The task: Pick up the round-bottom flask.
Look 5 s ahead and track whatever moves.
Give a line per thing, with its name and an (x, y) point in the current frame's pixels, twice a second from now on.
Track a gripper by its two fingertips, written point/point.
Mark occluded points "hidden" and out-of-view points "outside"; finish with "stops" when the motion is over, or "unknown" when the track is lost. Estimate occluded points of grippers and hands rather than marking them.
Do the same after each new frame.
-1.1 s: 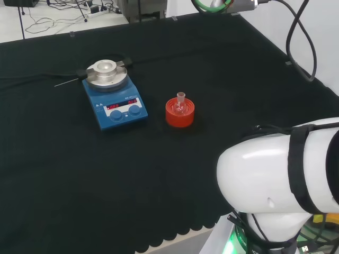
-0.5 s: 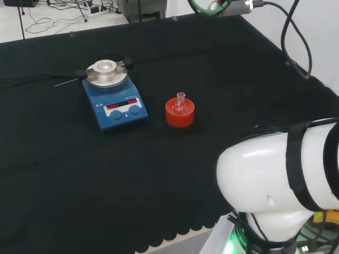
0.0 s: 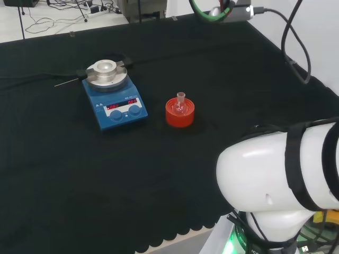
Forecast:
robot gripper: outside (179, 15)/(189, 1) (183, 40)/(193, 24) (182, 61)/(191, 43) (180, 82)/(189, 63) (179, 92)/(187, 72) (178, 90)/(187, 69) (177, 96)/(186, 76) (174, 105)/(183, 84) stops

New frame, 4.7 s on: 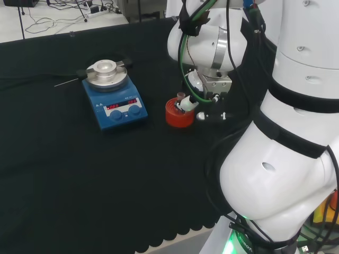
robot gripper: (176, 106)/(185, 86) (176, 105)/(184, 85) (176, 104)/(184, 85) (177, 103)/(184, 84) (176, 102)/(183, 83) (173, 100)/(182, 81) (171, 101)/(181, 83) (170, 102)/(179, 85) (169, 103)/(177, 88) (167, 103)/(174, 94) (170, 98)/(176, 90)

